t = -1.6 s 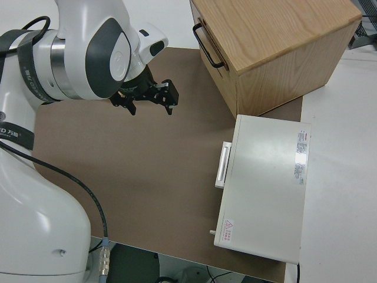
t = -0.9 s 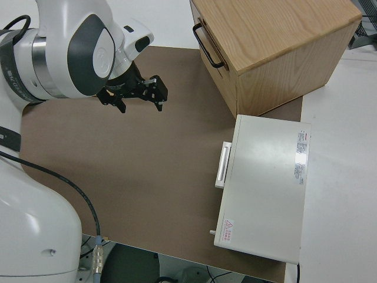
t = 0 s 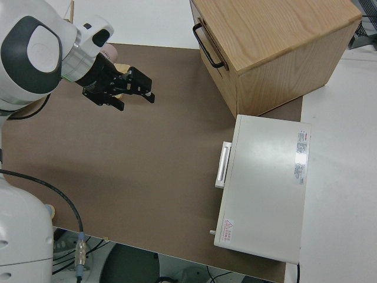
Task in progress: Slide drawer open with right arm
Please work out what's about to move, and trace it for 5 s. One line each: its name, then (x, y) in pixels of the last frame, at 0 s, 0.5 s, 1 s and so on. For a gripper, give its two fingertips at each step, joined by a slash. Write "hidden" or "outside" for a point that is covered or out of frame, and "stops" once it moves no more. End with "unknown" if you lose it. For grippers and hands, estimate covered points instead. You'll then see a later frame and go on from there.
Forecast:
robot's right gripper: (153, 100)/(124, 108) (148, 88)/(130, 101) (153, 71)/(144, 88) (158, 66)/(156, 83) (166, 56)/(167, 74) (182, 47)/(183, 68) (194, 41)/(195, 63) (200, 39)/(201, 62) (207, 38)/(208, 59) (211, 41)/(212, 49) (213, 42)/(213, 48)

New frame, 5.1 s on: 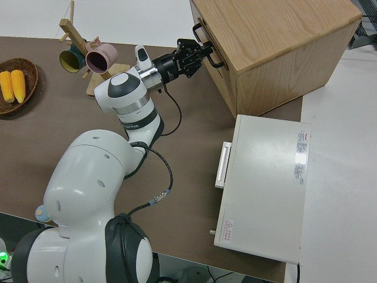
wooden drawer with black handle: (213, 48) (204, 53) (194, 57) (184, 62) (177, 65) (172, 67) stops
small green packet: hidden hidden hidden (183, 75) (170, 81) (162, 84) stops
robot's right gripper: (213, 42)/(213, 48) (201, 48)/(202, 52) (176, 59)/(177, 64) (149, 71)/(151, 76) (132, 78)/(134, 83) (127, 81)/(129, 86) (123, 78)/(127, 88) (108, 66)/(118, 89) (94, 70)/(106, 93) (87, 77)/(98, 100) (96, 79)/(93, 101)

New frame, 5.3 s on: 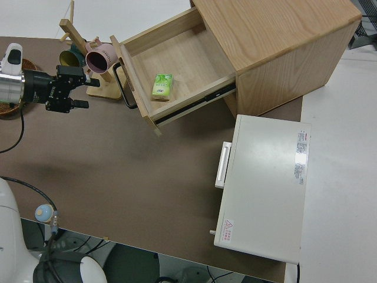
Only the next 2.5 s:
robot's right gripper: (100, 85)/(89, 105) (126, 99)/(101, 108) (146, 102)/(116, 106) (148, 103)/(116, 104) (156, 103)/(123, 103) (162, 104)/(129, 102)

